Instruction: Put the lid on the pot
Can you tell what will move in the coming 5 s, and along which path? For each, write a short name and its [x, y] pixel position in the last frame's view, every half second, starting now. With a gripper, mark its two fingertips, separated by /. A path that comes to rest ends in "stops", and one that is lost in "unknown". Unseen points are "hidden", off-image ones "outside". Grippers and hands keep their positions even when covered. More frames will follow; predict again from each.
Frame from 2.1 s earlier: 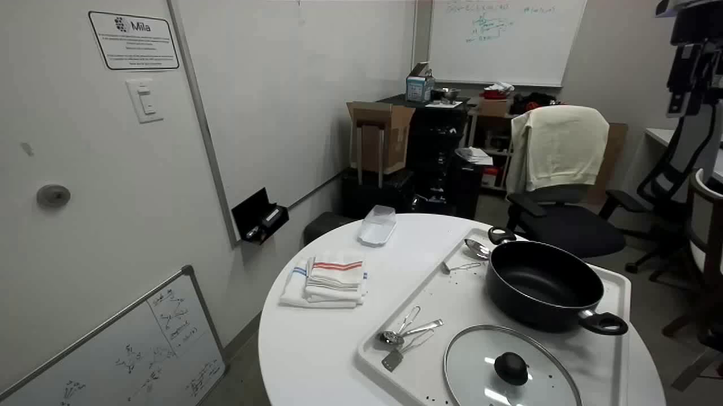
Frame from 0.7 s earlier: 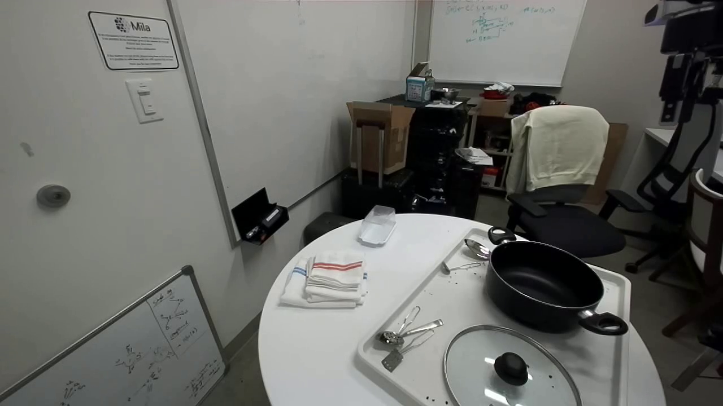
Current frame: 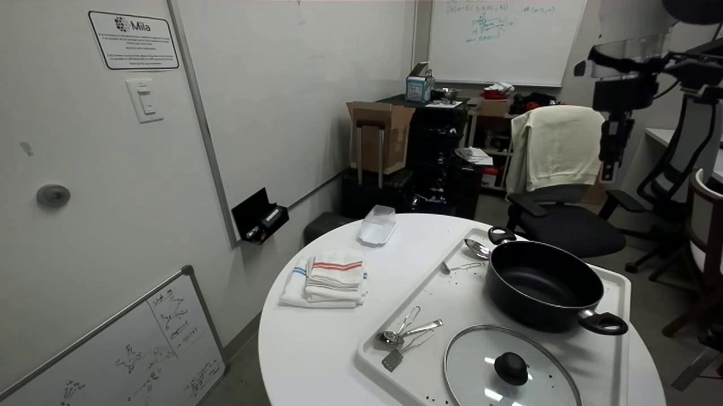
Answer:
glass lid with black knob: [512, 376] [512, 376] [512, 376] [512, 376] [512, 376] [512, 374] [512, 373] [509, 367] [506, 360] [515, 348] [528, 337]
gripper: [612, 168]/[605, 183] [562, 215]/[563, 242] [534, 266]/[539, 301] [516, 304]/[524, 343] [508, 328]/[516, 369] [504, 339]/[512, 380] [503, 349]/[508, 373] [503, 348]/[507, 370] [497, 333]/[501, 355] [503, 317]/[510, 339] [515, 302]/[523, 324]

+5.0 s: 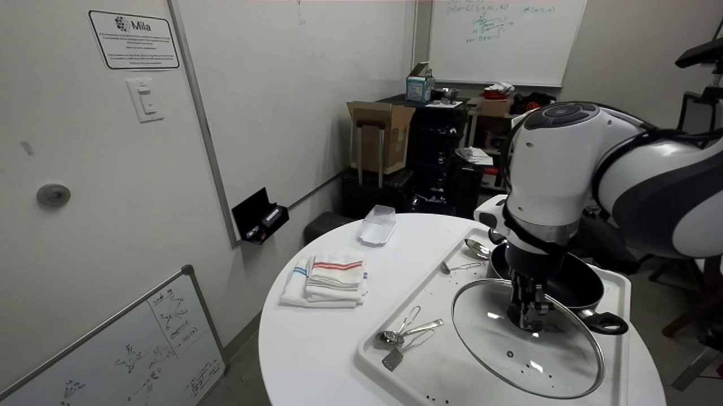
glass lid with black knob: [528, 337] [535, 316] [542, 293] [549, 277] [555, 265] [552, 264] [548, 267] stops
gripper: [515, 302]/[523, 324] [524, 285]/[531, 305] [533, 266]/[536, 282] [545, 250]/[545, 264] [552, 240]/[550, 252] [550, 241]/[545, 251] [545, 245]/[539, 255] stops

